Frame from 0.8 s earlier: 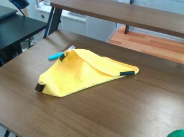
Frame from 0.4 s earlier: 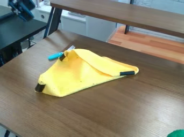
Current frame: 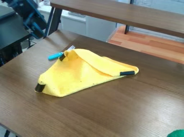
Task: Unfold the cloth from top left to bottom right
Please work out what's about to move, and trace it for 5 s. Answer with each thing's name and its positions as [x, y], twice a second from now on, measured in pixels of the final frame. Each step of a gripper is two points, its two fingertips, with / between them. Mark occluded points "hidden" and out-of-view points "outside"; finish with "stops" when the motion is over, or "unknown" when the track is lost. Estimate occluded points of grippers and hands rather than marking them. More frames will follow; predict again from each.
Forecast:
yellow cloth: [81, 72] [81, 72] [81, 72] [81, 72] [81, 72] [82, 72] [82, 73] [83, 77] [82, 83] [85, 90] [89, 96]
black robot gripper: [40, 37]/[45, 27] [55, 49]/[59, 37] [60, 55]/[62, 43] [63, 58]/[66, 47] [65, 57]/[66, 53] [67, 58]/[68, 54] [72, 55]/[74, 52] [80, 64]/[81, 60] [93, 84]/[94, 80] [107, 99]/[108, 94] [119, 112]/[120, 107]

